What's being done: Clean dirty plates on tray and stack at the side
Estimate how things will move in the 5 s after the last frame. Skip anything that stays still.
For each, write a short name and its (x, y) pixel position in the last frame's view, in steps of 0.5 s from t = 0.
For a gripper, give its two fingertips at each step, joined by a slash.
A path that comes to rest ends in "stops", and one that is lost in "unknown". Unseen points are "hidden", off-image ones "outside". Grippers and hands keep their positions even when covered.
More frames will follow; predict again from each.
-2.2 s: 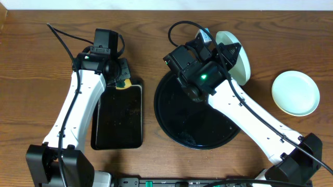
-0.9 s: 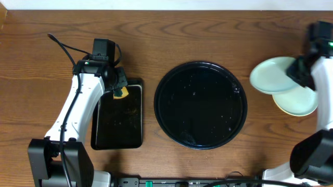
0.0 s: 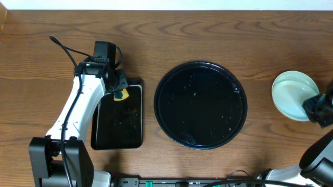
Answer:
pale green plate: (295, 100) (289, 96) (283, 91) stops
pale green plate: (296, 94) (290, 92) (284, 91) hidden hidden hidden hidden hidden hidden hidden hidden
green and yellow sponge: (121, 94) (118, 94) (114, 94) (117, 111) (121, 114) stops
robot's left gripper: (116, 86)/(117, 85) (116, 86)/(117, 85) (109, 87)/(110, 87) (116, 110)/(118, 109) (107, 111)/(126, 105) (106, 88)/(131, 85) (91, 101)/(120, 101) (87, 102)/(116, 101) (87, 104)/(116, 103) (83, 110)/(114, 108) (73, 94)/(106, 90)
robot's right gripper: (312, 119)/(312, 119) (300, 102)/(309, 114) (295, 94)/(313, 115) (299, 82)/(319, 103) (296, 80)/(319, 98) (283, 46)/(309, 56) (288, 41)/(317, 47) (285, 47)/(314, 52) stops

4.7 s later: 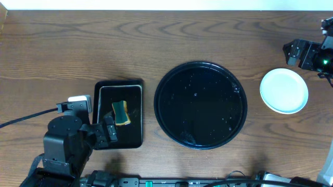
robot's left gripper: (82, 115)/(113, 112) (55, 96)/(89, 90) (63, 113)/(93, 105) (76, 110)/(103, 103) (91, 108)/(117, 105) stops
robot's right gripper: (285, 47)/(313, 53) (285, 47)/(313, 53) (285, 47)/(313, 53) (285, 47)/(313, 53) (285, 47)/(313, 53) (285, 47)/(313, 53) (285, 47)/(313, 53) (285, 47)/(313, 53) (285, 47)/(313, 53) (289, 49)/(320, 55) (322, 17)/outside

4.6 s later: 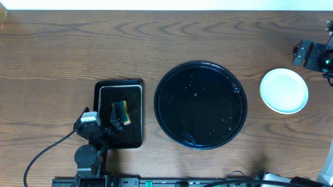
robot's right gripper: (299, 48)/(332, 55) (312, 6)/outside (269, 37)/(322, 17) (242, 102)/(279, 89) (228, 114)/(257, 100) (225, 115)/(252, 101) (236, 109)/(265, 104) (244, 107)/(275, 105) (248, 107)/(279, 105) stops

